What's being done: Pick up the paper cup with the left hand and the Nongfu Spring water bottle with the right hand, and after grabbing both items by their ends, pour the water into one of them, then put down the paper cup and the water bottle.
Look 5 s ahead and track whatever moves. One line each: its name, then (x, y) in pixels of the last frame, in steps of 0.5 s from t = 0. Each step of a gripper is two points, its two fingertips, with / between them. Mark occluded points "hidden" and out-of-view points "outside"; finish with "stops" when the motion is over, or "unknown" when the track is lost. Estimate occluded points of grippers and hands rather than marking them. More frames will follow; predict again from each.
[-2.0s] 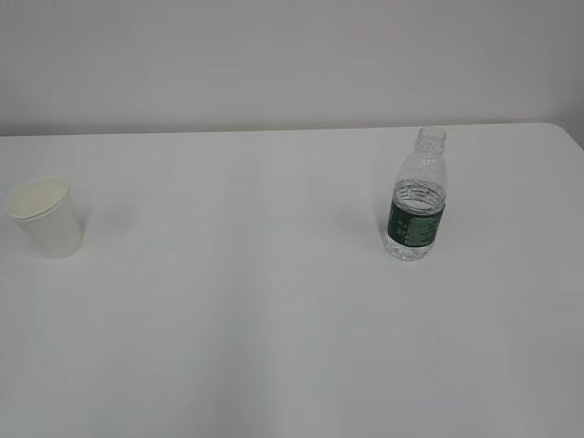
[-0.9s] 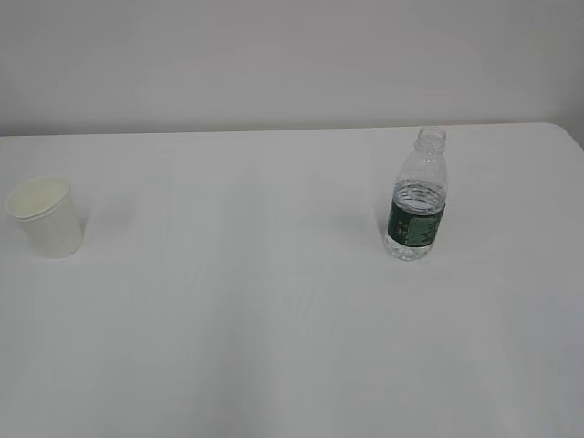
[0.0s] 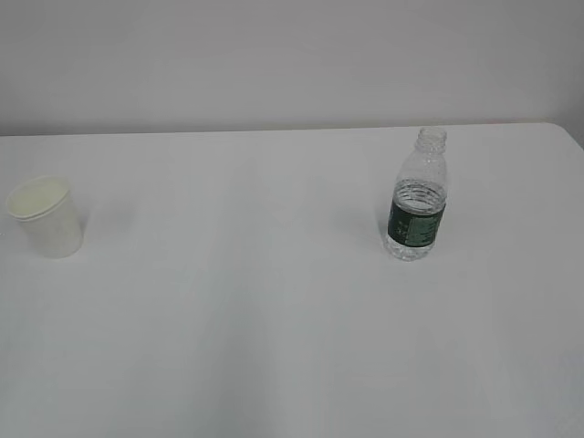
robot's right gripper: outside outside outside outside outside outside outside outside outside (520, 146)/(582, 118) (506, 177)/(568, 155)

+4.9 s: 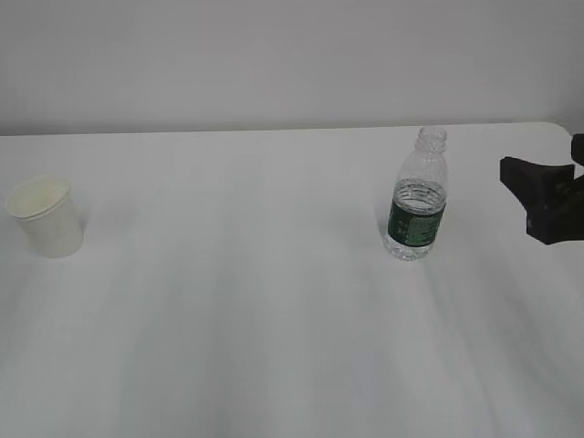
robot's left gripper: outside outside outside outside/(10, 275) outside/(19, 278) outside/(35, 303) outside/(34, 308) outside/(34, 307) stops
robot's right gripper: (506, 171)/(568, 147) (490, 211)/(549, 191) (470, 255)/(523, 232) (452, 278)/(502, 252) (448, 292)/(496, 266) (450, 290)/(499, 265) (438, 283)/(484, 260) (432, 277)/(478, 256) (429, 267)/(474, 247) (421, 265)/(466, 247) (418, 250)/(463, 233)

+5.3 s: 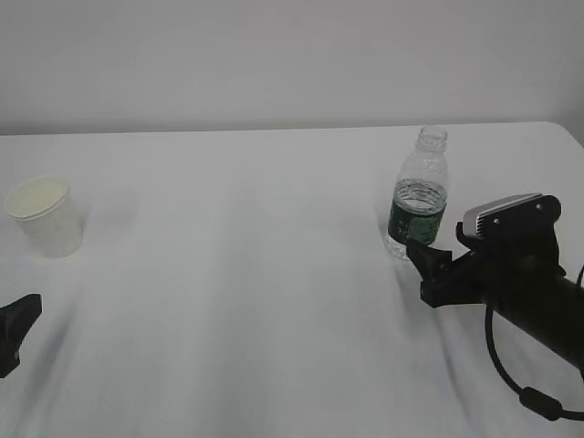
robot's right gripper: (412, 248)/(455, 233) (404, 240)/(447, 225) (399, 230)/(440, 215) (396, 216)/(437, 202) (393, 224)/(434, 210) (387, 214)/(427, 200) (384, 216)/(423, 203) (380, 214)/(419, 201) (378, 220)/(413, 207) (379, 220)/(408, 208) (383, 228)/(413, 215)

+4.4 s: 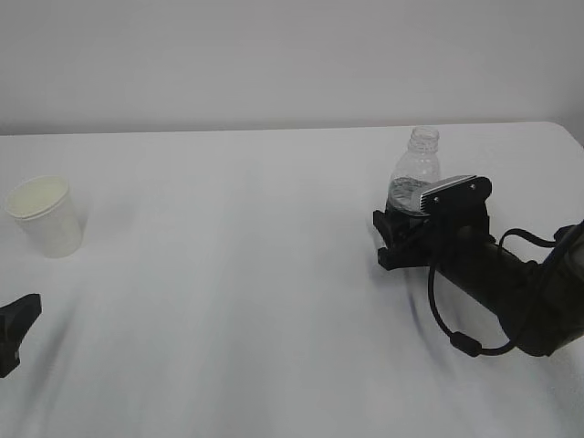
clear water bottle with green label: (412, 197) (418, 196) (424, 196) (431, 198) (442, 204) (437, 203) (422, 215) stops
robot's left gripper: outside/(32, 302) outside/(32, 302) outside/(32, 302) outside/(32, 302) outside/(32, 302) outside/(32, 302) outside/(33, 303) outside/(36, 303) outside/(24, 301) outside/(42, 292) (3, 273)/(55, 274)
robot's right gripper: (379, 220)/(409, 208) (380, 223)/(410, 211) (388, 219)/(420, 205) (396, 222)/(428, 206) (398, 233)/(430, 213) (387, 234)/(418, 210) (371, 251)/(399, 224) stops

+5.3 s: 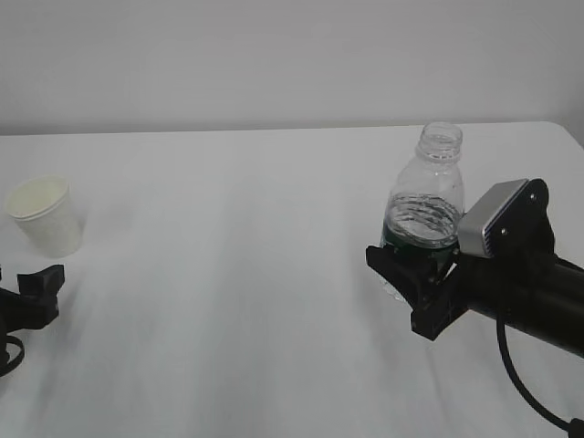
robot's left gripper: (6, 272)/(57, 273) (7, 259)/(58, 258) outside/(41, 271) (6, 256)/(51, 259) (11, 248)/(55, 251) (13, 235)/(60, 238) (18, 238)/(64, 241) (19, 222)/(65, 225) (21, 217)/(66, 221) (26, 218)/(71, 221) (28, 217)/(72, 220)

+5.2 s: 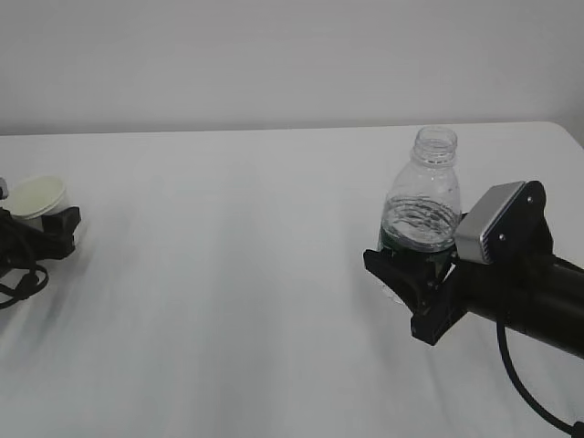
white paper cup: (47, 217) (48, 218) (49, 219) (53, 220) (61, 224) (82, 235) (106, 249) (128, 259) (170, 268) (213, 277) (237, 287)
robot's left gripper: (28, 210)/(72, 213) (30, 207)/(71, 210) (37, 207)/(72, 210) (44, 215)/(78, 220) (57, 214)/(90, 223) (84, 221)/(113, 233) (112, 237)/(135, 254) (138, 237)/(157, 260) (194, 234)/(209, 265) (234, 254)/(248, 290) (272, 279)/(285, 322)

